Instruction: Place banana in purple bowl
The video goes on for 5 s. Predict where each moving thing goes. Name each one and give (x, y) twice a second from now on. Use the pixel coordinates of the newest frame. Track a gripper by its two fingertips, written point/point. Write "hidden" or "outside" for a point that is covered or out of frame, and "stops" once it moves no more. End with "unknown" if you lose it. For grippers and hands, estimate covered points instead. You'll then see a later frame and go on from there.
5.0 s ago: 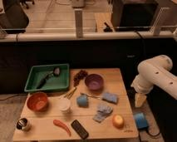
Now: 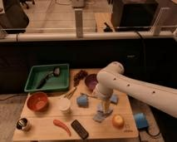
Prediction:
robot's right gripper: (104, 111)/(92, 94) (99, 110)/(87, 93) (95, 108)/(83, 93) (94, 109)/(82, 94) (93, 109)/(81, 95) (92, 109)/(80, 96) (87, 104)/(76, 90) (82, 100)/(72, 87) (80, 98)/(71, 84) (79, 97)/(72, 83) (76, 97)/(70, 83)

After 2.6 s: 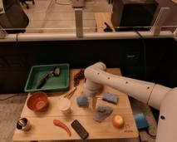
peeled yellow banana: (69, 93) (69, 93) (69, 93) (69, 93) (69, 93) (68, 94) (68, 93) (68, 92) (68, 91) (68, 91) (68, 90)
blue cup: (82, 101) (82, 101) (82, 101) (82, 101) (83, 101) (83, 100) (84, 100) (85, 100) (87, 100) (88, 100) (89, 100)
robot's right gripper: (91, 109)/(79, 95) (86, 104)/(74, 90) (82, 99)/(72, 86) (79, 98)/(71, 84) (78, 97)/(72, 83) (75, 97)/(70, 84) (74, 97)/(69, 87) (74, 97)/(69, 86) (72, 99)/(67, 88) (71, 100)/(65, 89) (69, 97)/(67, 94)

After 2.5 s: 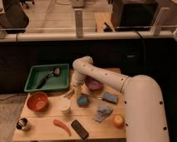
peeled yellow banana: (68, 94) (68, 93) (68, 92) (68, 91) (68, 91) (68, 90) (68, 89) (68, 88) (68, 87) (68, 86) (68, 86)
blue cup: (83, 100) (84, 100) (85, 100) (87, 100) (88, 100) (89, 100) (91, 100) (92, 100) (94, 100) (95, 100) (96, 100)
robot's right gripper: (75, 97)/(70, 84) (74, 97)/(69, 87) (74, 97)/(69, 86) (72, 99)/(67, 88) (71, 100)/(65, 89) (69, 97)/(67, 94) (69, 95)/(69, 94) (70, 93)/(69, 92) (71, 89)/(70, 88) (70, 84)/(70, 84) (71, 81)/(71, 81)

